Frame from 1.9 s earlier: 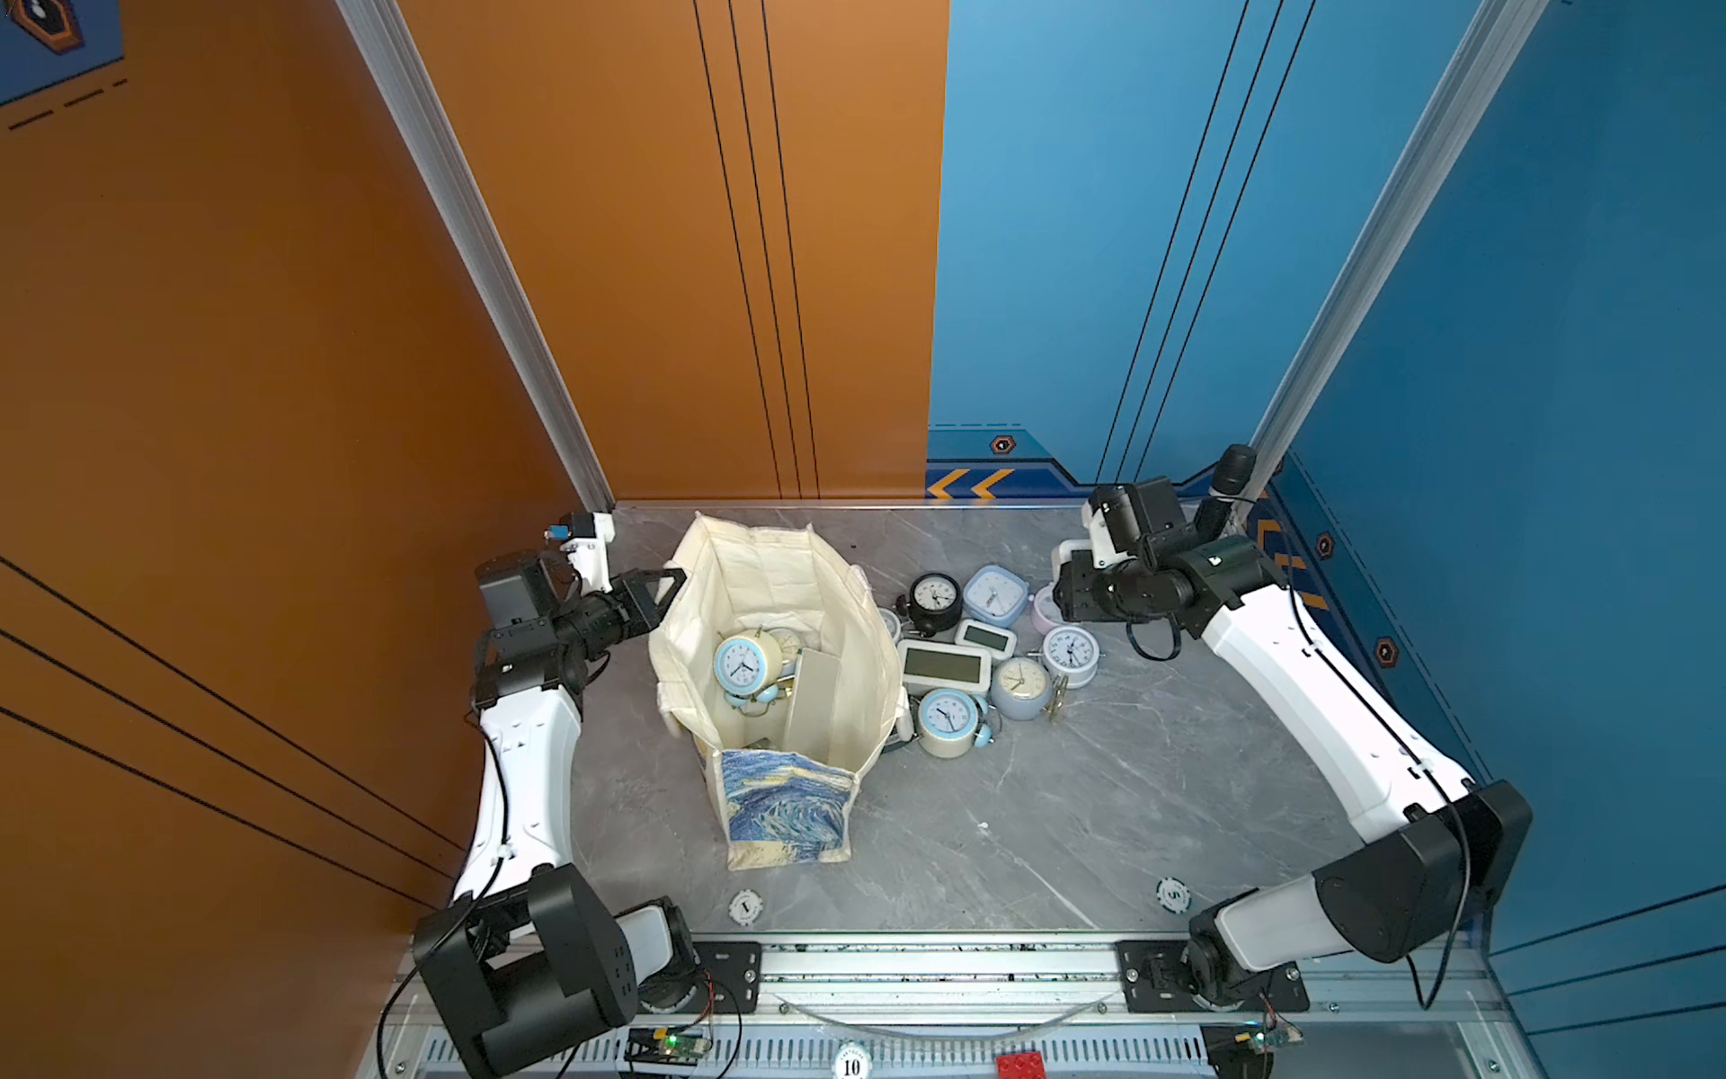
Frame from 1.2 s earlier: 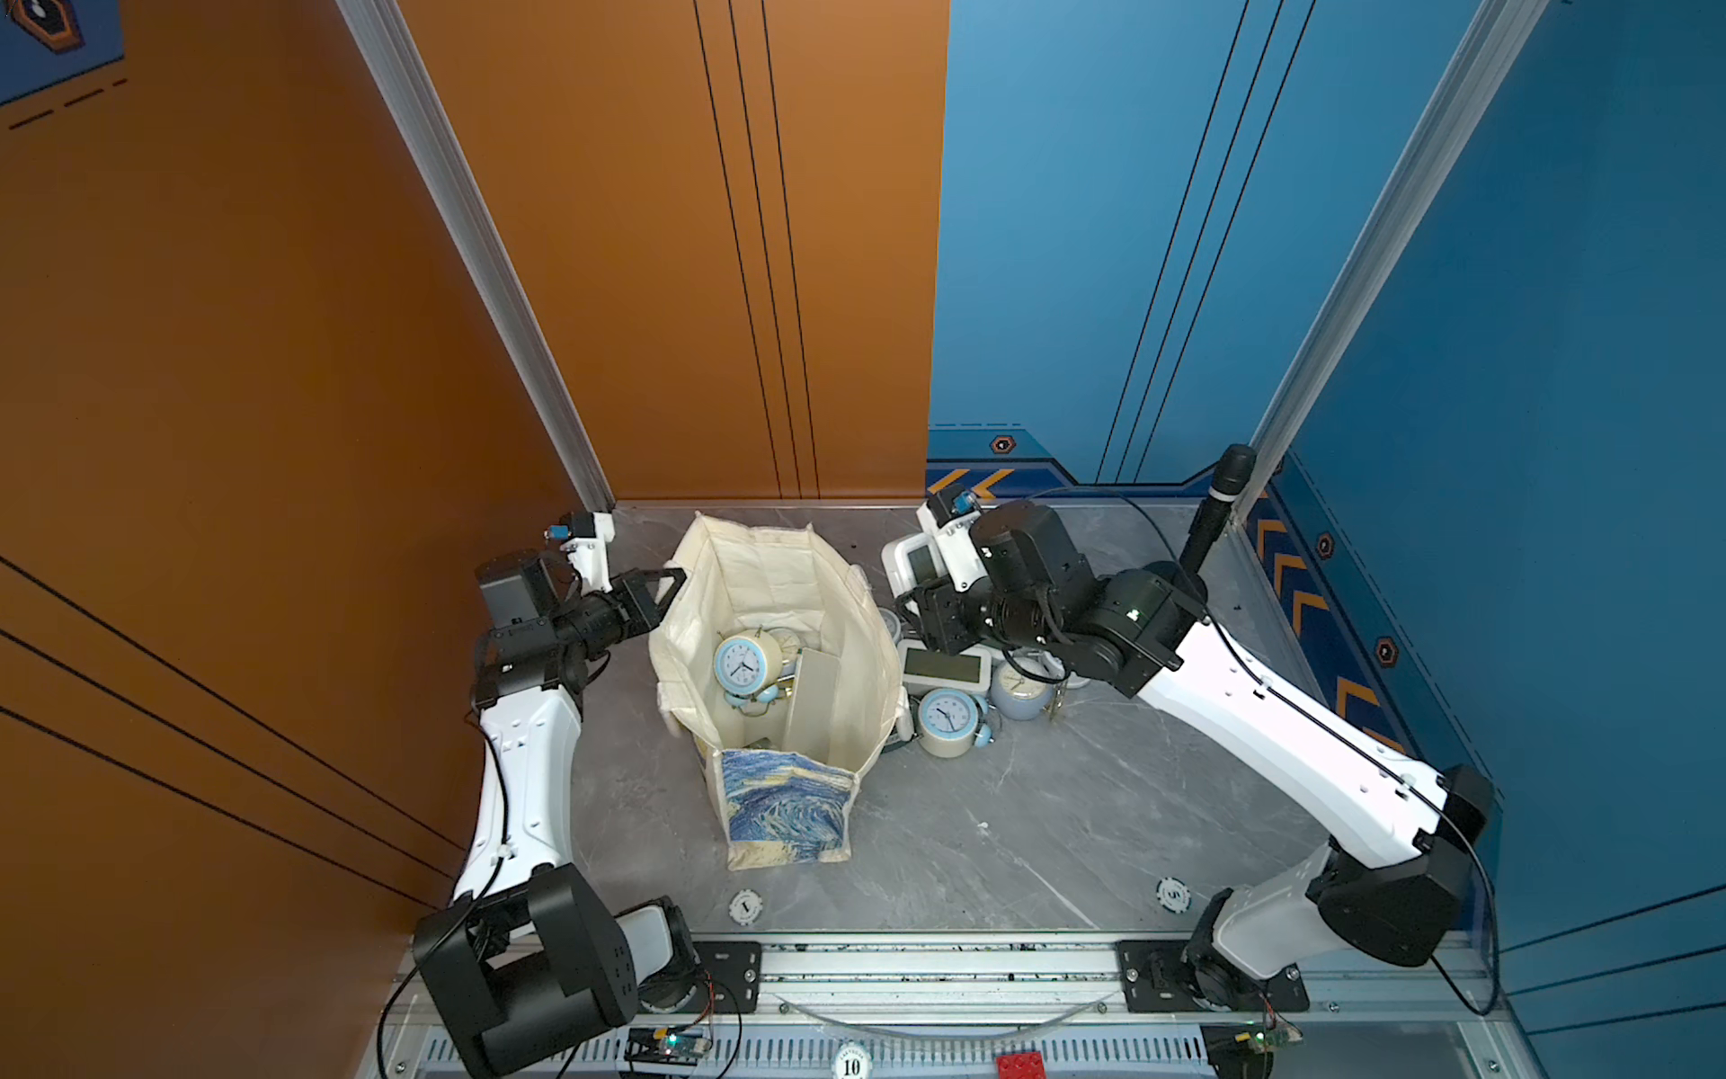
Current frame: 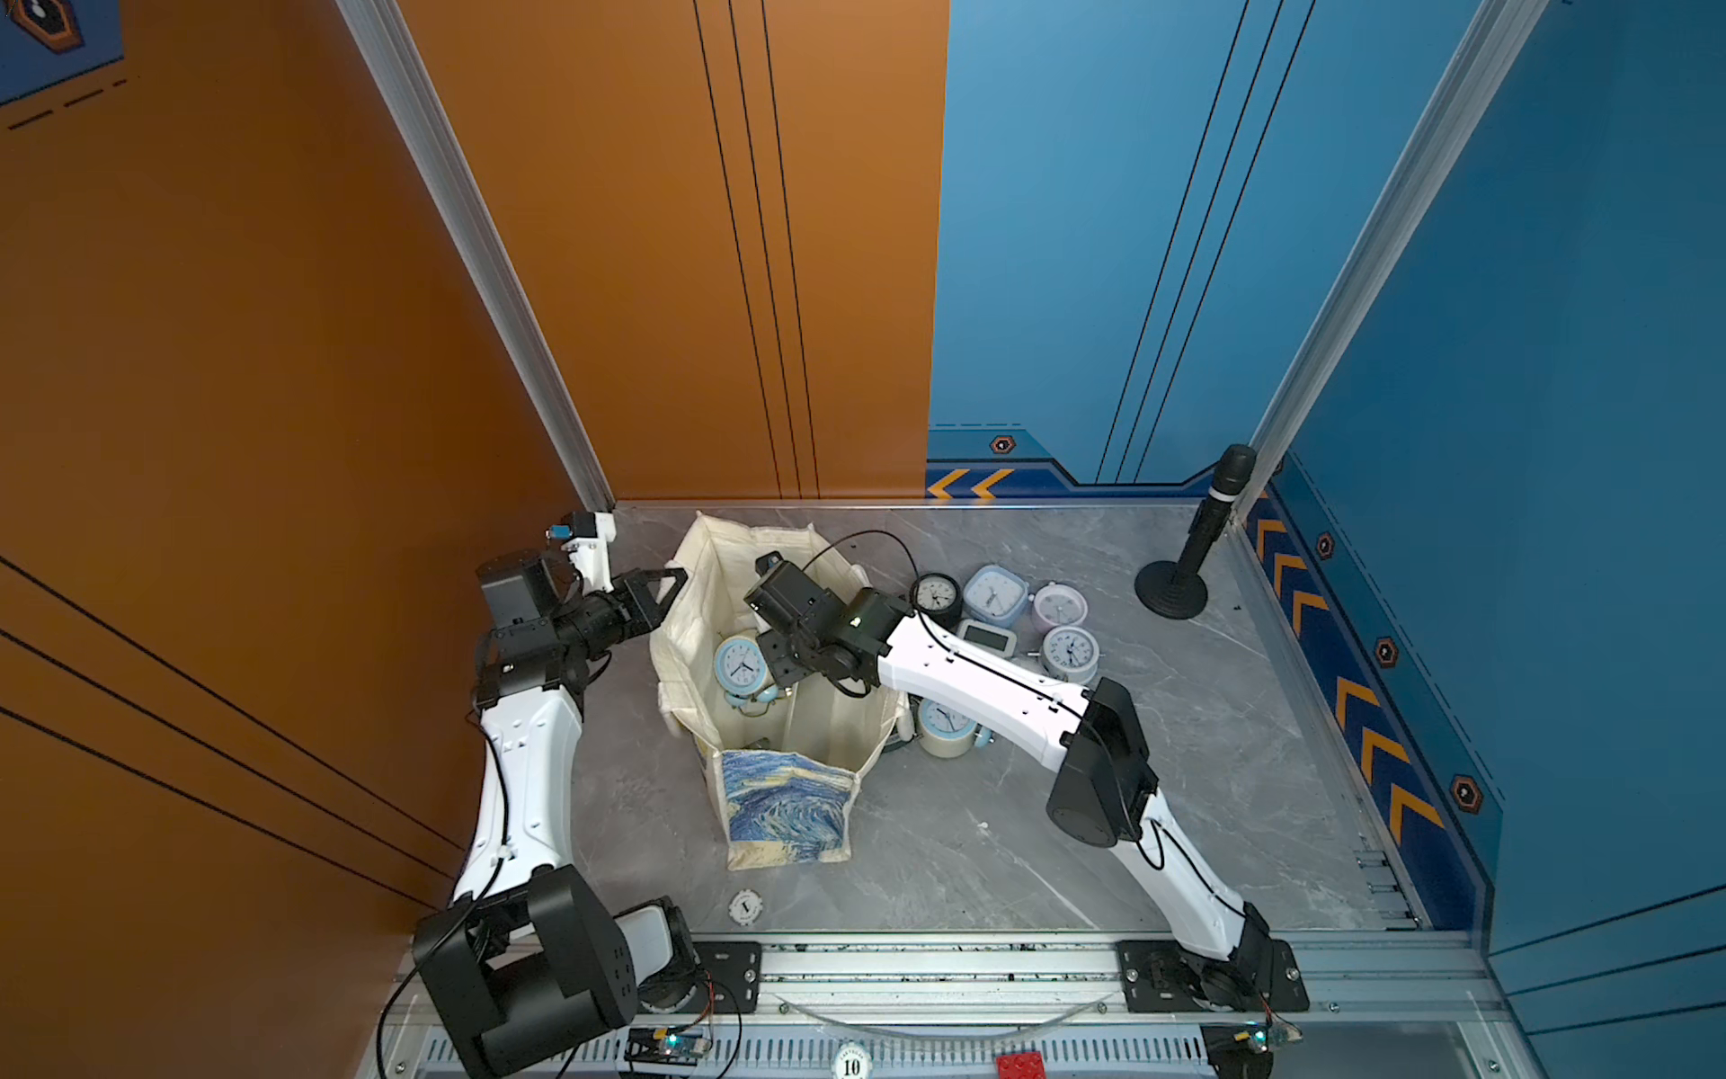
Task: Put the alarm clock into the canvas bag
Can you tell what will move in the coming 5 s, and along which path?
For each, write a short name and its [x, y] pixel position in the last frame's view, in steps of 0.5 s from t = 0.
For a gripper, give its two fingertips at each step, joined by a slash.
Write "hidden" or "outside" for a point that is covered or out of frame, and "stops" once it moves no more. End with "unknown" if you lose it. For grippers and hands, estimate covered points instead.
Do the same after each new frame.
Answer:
robot's right gripper: [771, 651]/[807, 634] [781, 668]/[815, 651] [776, 681]/[822, 658] [754, 643]/[809, 618] [773, 608]/[835, 581] [857, 580]/[924, 553] [945, 584]/[1011, 560] [977, 652]/[1038, 628] [946, 691]/[1006, 681] [919, 713]/[977, 708] [920, 721]/[978, 716]

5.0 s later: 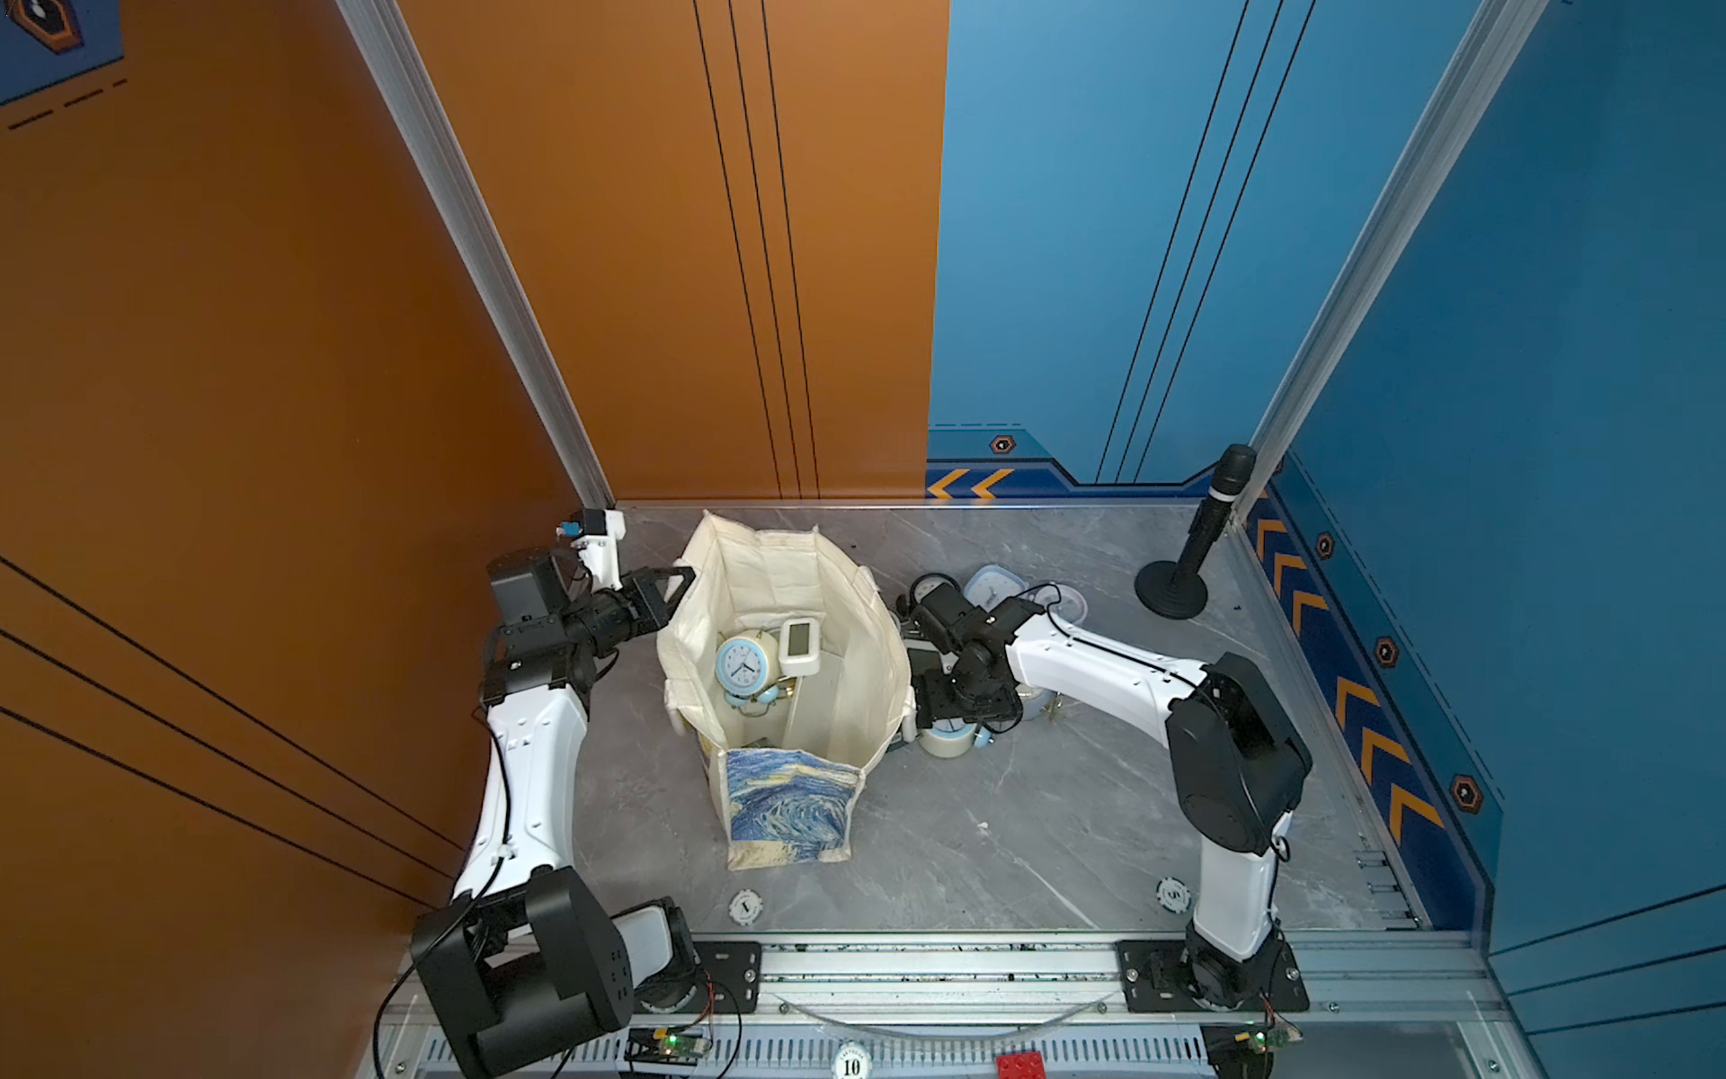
light blue and cream twin-bell alarm clock: [949, 720] [949, 720] [960, 723] [960, 723] [960, 721] [958, 686] [936, 628] [895, 593] [823, 629] hidden hidden
robot's right gripper: [920, 721]/[978, 716] [922, 723]/[981, 717] [932, 723]/[994, 713] [930, 718]/[993, 710] [933, 717]/[989, 710] [933, 683]/[991, 679] [921, 620]/[982, 613] [881, 596]/[944, 578] [799, 640]/[855, 610] [753, 723]/[805, 694] [743, 772]/[794, 746]

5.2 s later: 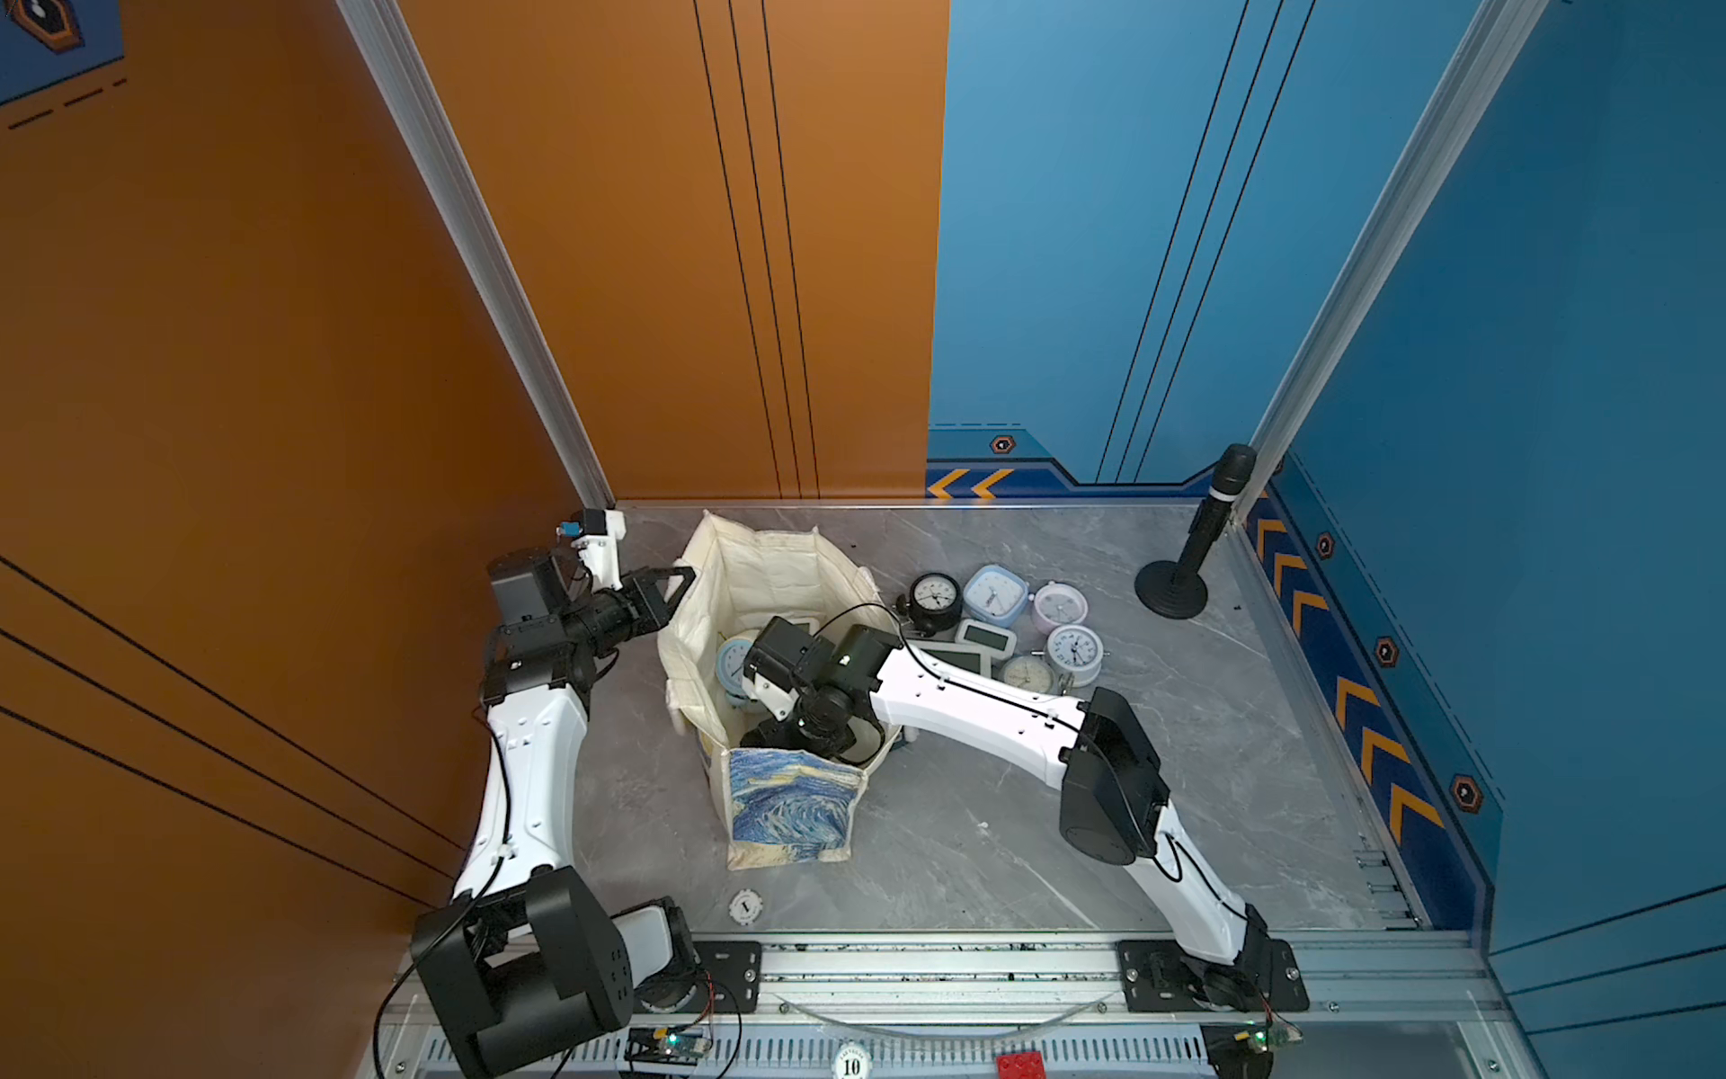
robot's right gripper: [751, 785]/[803, 758] [755, 785]/[805, 751] [756, 795]/[808, 751] [757, 749]/[817, 701] [787, 680]/[848, 640] [903, 609]/[968, 583] [999, 635]/[1058, 602] [1007, 676]/[1053, 636] [993, 691]/[1037, 653] [997, 721]/[1042, 684] [995, 717]/[1039, 685]

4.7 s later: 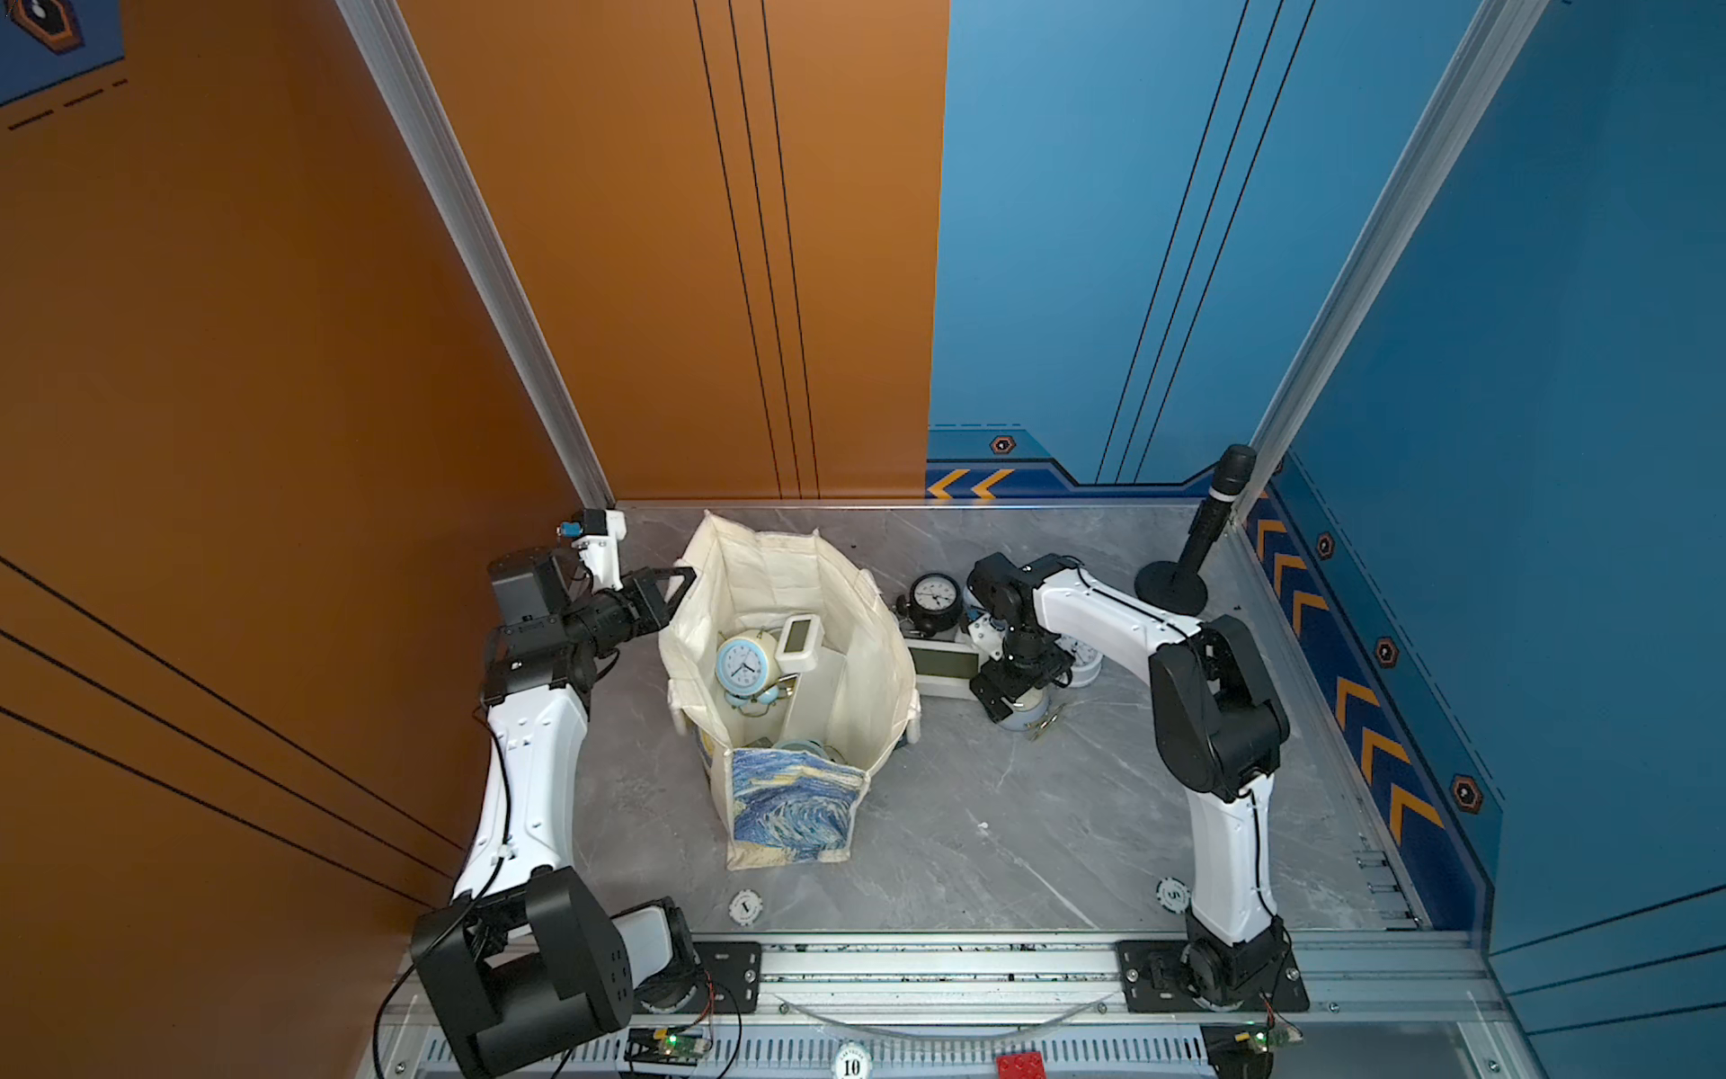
grey-blue round alarm clock with cream face: [1022, 696] [1020, 681] [1018, 667] [989, 619] [921, 581] [833, 607] hidden hidden hidden hidden [752, 724]
robot's right gripper: [995, 718]/[1040, 684] [995, 716]/[1039, 685] [989, 691]/[1036, 658] [968, 636]/[1022, 599] [900, 605]/[960, 562] [811, 634]/[866, 584] [737, 669]/[789, 625] [713, 723]/[764, 696] [711, 756]/[764, 739] [718, 755]/[776, 734] [730, 678]/[793, 654]

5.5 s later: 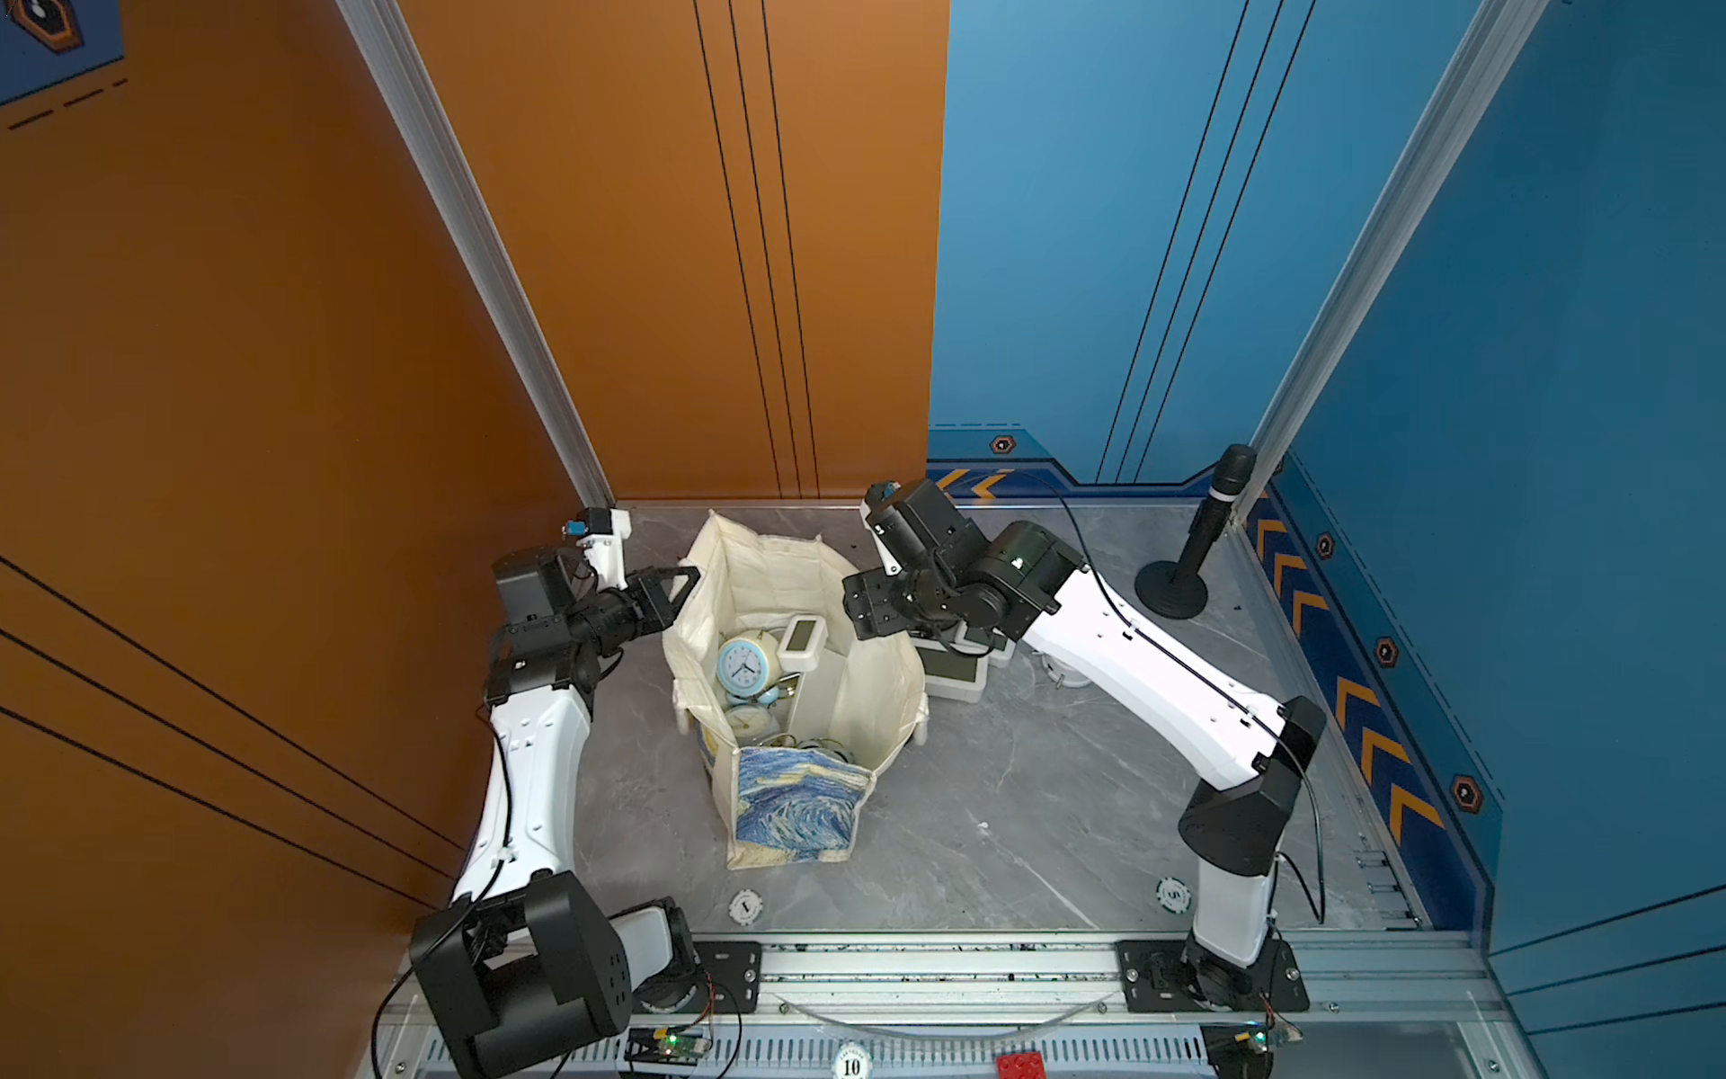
cream canvas bag with blue print: [793, 685] [793, 685] [760, 693] stops
robot's right gripper: [847, 607]/[905, 589] [898, 659]/[935, 649] [852, 663]/[854, 662] [765, 673]/[767, 672] [771, 660]/[792, 653] [844, 602]/[872, 596] [902, 678]/[936, 663] [867, 728]/[923, 690] [866, 737]/[920, 701] stops

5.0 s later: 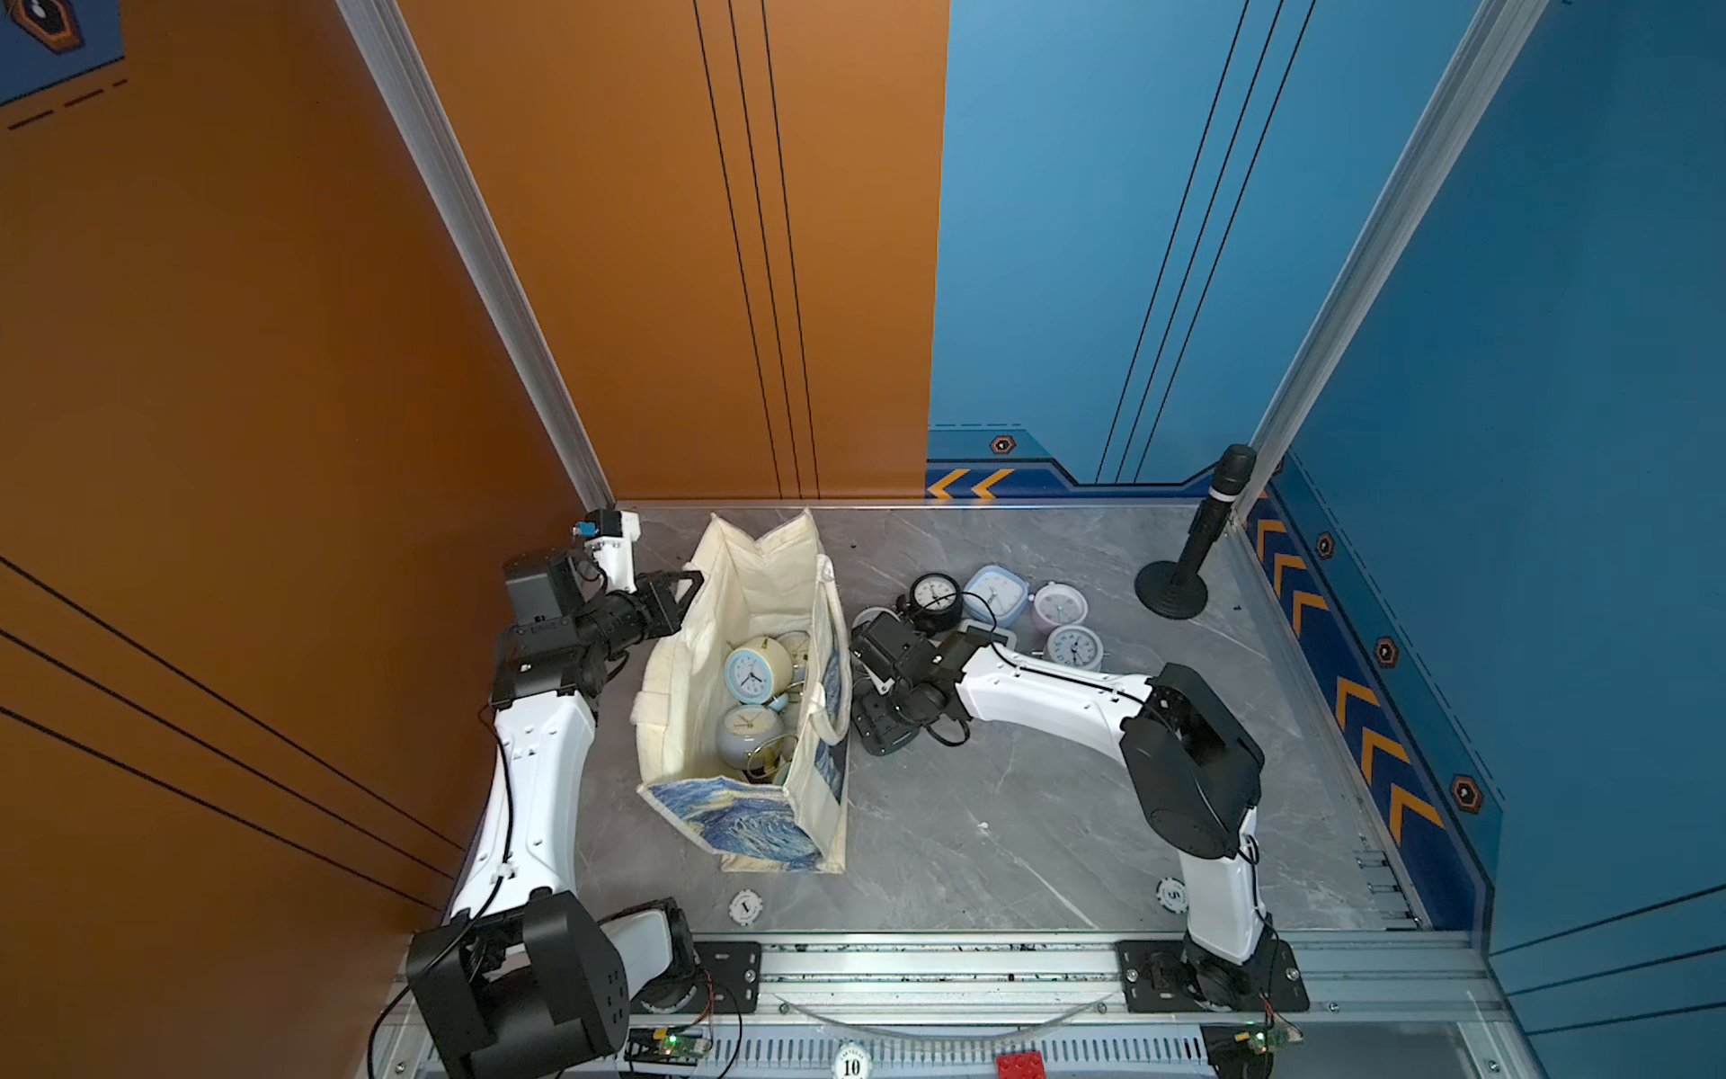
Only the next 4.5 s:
dark teal alarm clock with white face: [890, 720] [902, 680] [917, 619] [835, 592] [754, 605] [744, 638] [752, 657] [767, 675] [806, 715] [806, 715]
robot's right gripper: [863, 729]/[912, 701] [883, 700]/[936, 672] [908, 645]/[968, 615] [824, 611]/[885, 570] [732, 638]/[788, 592] [738, 654]/[789, 616] [743, 667]/[791, 631] [738, 670]/[793, 631] [728, 632]/[792, 592] [761, 589]/[829, 549]

